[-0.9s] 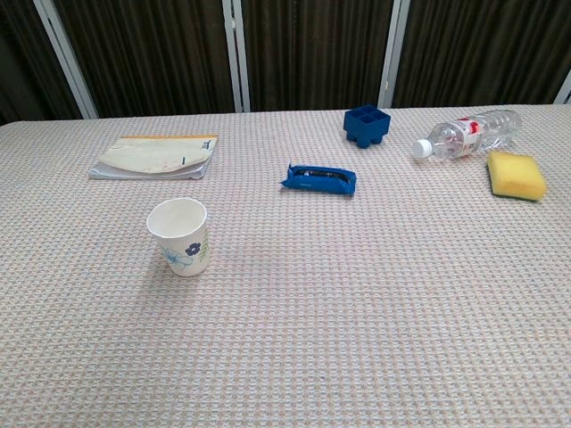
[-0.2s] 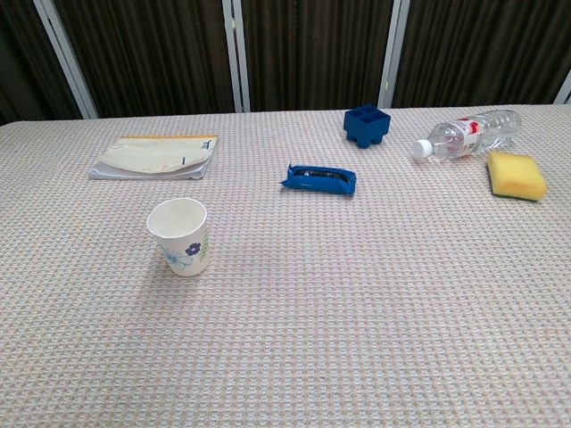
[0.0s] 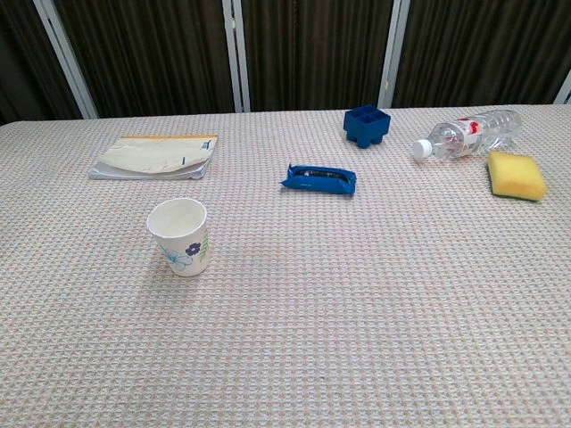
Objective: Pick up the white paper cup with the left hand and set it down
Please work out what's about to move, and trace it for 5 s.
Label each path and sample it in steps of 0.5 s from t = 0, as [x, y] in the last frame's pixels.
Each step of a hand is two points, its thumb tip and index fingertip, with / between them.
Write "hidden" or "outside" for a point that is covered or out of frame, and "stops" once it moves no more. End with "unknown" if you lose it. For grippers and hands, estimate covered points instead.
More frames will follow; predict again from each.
white floral paper cup: [180, 236] [180, 236] [180, 236] [180, 236] [183, 235] [197, 232] [153, 243] [106, 238] [103, 240] [104, 243] [117, 240]
left robot hand: outside [61, 216]/[105, 119] [137, 238]/[177, 160] [154, 249]/[186, 184] [170, 251]/[188, 200] [187, 244]/[197, 196] [140, 264]/[153, 218] [100, 269]/[136, 180] [112, 261]/[143, 202] [112, 265]/[134, 219] [127, 261]/[139, 221]

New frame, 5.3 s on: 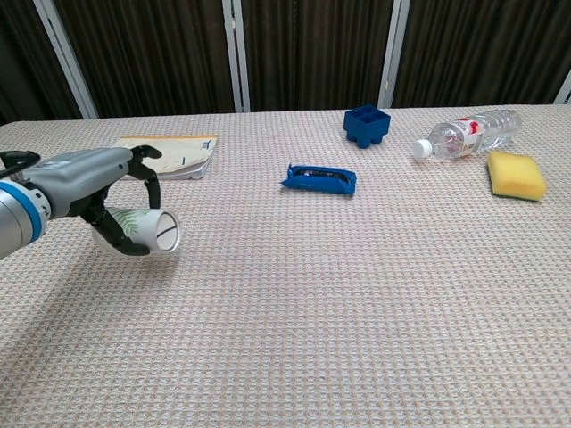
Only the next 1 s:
white floral paper cup: [136, 232] [172, 227] [158, 247]
left robot hand: [148, 251]/[154, 210] [186, 239]/[178, 196] [161, 257]/[152, 210]

